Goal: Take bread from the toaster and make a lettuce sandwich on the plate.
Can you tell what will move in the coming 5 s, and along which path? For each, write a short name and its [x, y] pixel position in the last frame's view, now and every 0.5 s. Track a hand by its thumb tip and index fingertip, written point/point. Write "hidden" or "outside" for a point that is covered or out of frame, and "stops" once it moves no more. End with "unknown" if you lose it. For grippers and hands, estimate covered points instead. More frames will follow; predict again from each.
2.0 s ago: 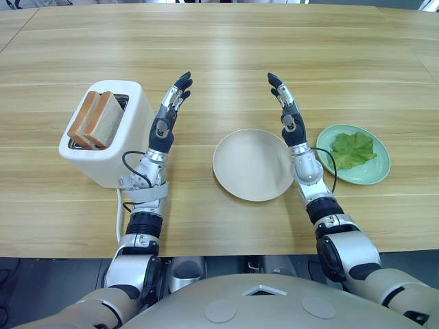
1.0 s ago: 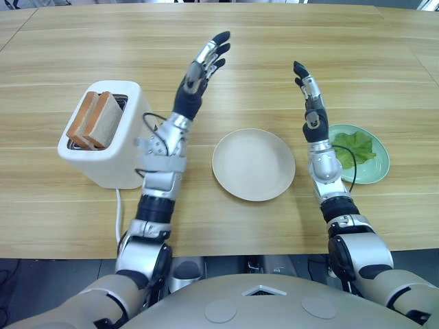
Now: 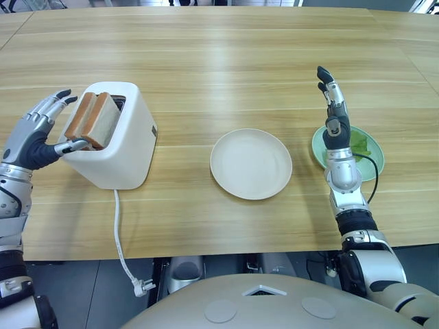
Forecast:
white bread slice: [87, 124] [83, 123] [82, 123] [82, 123] [84, 123] [85, 123] [84, 121] [77, 114] [76, 106] [125, 95] [174, 84]
left robot hand: [88, 143]/[70, 91] [89, 150]/[65, 101] [79, 146]/[54, 101] [86, 147]/[60, 108] [88, 142]/[58, 102] [84, 134]/[74, 115] [80, 126]/[72, 113] [68, 114]/[60, 104] [60, 99]/[52, 92] [106, 72]/[98, 70] [151, 45]/[144, 47]
right robot hand: [333, 122]/[319, 66] [336, 123]/[321, 68] [336, 124]/[321, 71] [335, 125]/[320, 73] [335, 127]/[320, 75] [334, 127]/[319, 75] [334, 127]/[319, 76] [334, 127]/[319, 77] [336, 127]/[322, 76] [344, 123]/[335, 73] [353, 119]/[348, 70]

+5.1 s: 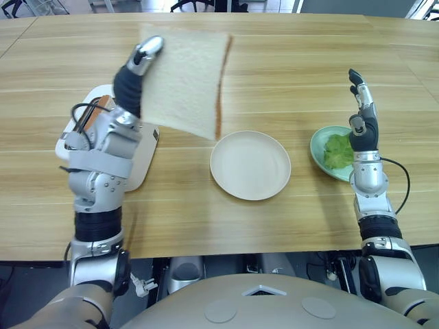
white bread slice: [184, 82] [223, 121] [243, 142] [249, 152] [255, 162] [255, 164] [253, 165] [252, 165] stops
green lettuce leaf: [344, 151] [346, 150] [347, 148] [347, 143] [347, 139] [324, 132] [297, 128] [276, 140] [255, 151] [244, 158] [248, 157]
left robot hand: [160, 40]/[153, 43] [218, 95]/[209, 90] [244, 120]/[237, 112] [249, 125]/[246, 116] [254, 130]/[254, 120] [225, 112]/[226, 84] [188, 97]/[189, 52] [156, 111]/[155, 72] [124, 126]/[121, 92] [97, 129]/[92, 97] [76, 115]/[71, 78]
right robot hand: [355, 119]/[350, 69] [336, 139]/[354, 112] [333, 147]/[355, 130] [339, 145]/[353, 131] [345, 144]/[352, 133] [324, 136]/[328, 124] [298, 132]/[300, 118] [278, 149]/[278, 134] [258, 166]/[257, 151] [248, 175]/[246, 160] [254, 171]/[252, 158]

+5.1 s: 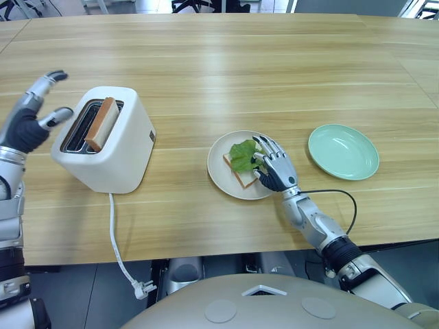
white bread slice: [104, 127] [106, 126] [108, 126] [108, 127] [104, 124] [98, 118] [91, 110] [113, 86] [157, 77] [243, 125] [251, 147]
green lettuce leaf: [249, 157] [249, 160] [249, 163] stops
left robot hand: [71, 112]/[67, 75] [81, 122]/[70, 87] [108, 146]/[97, 116] [116, 142]/[99, 119] [112, 133]/[95, 115] [99, 122]/[86, 106] [85, 108]/[75, 94] [96, 82]/[87, 69] [133, 71]/[127, 59] [225, 115]/[222, 108] [238, 136]/[233, 132]
right robot hand: [255, 171]/[253, 158] [248, 176]/[250, 150] [241, 182]/[248, 138] [241, 181]/[248, 137] [241, 181]/[247, 136] [240, 181]/[247, 136] [240, 181]/[247, 136] [251, 172]/[262, 127] [269, 161]/[284, 116] [287, 152]/[306, 107] [259, 173]/[268, 129]

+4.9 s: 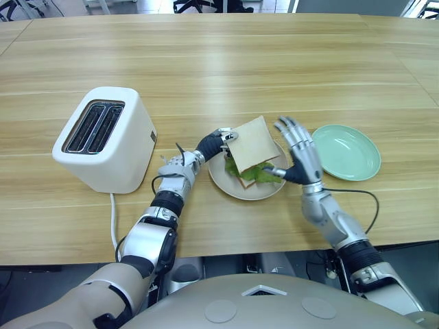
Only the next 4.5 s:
white bread slice: [249, 165] [249, 167] [246, 168] [245, 169] [246, 170] [248, 171] [250, 171] [251, 171] [251, 166] [250, 140]
white bread slice: [252, 145] [250, 156] [246, 157] [243, 158] [243, 160] [246, 161] [250, 160] [253, 160] [253, 156] [253, 132]
green lettuce leaf: [250, 165] [251, 169] [249, 170] [247, 171] [249, 173] [251, 175] [253, 175] [255, 175] [255, 171] [253, 146]
beige plate: [248, 166] [248, 167] [246, 167] [244, 168] [245, 169] [247, 171] [249, 170] [250, 170] [250, 166] [249, 140]
left robot hand: [237, 134]/[233, 131] [240, 142]/[235, 136] [238, 145]/[232, 139] [234, 134]/[231, 124] [221, 113]/[232, 88] [205, 104]/[228, 60] [219, 169]/[233, 149] [230, 223]/[238, 222] [232, 223]/[238, 221] [224, 186]/[229, 181]
right robot hand: [264, 169]/[275, 123] [238, 192]/[241, 152] [236, 190]/[238, 154] [236, 189]/[237, 157] [239, 190]/[240, 159] [244, 192]/[244, 160] [262, 195]/[259, 177] [276, 202]/[271, 196] [275, 216]/[271, 211] [265, 183]/[262, 177]

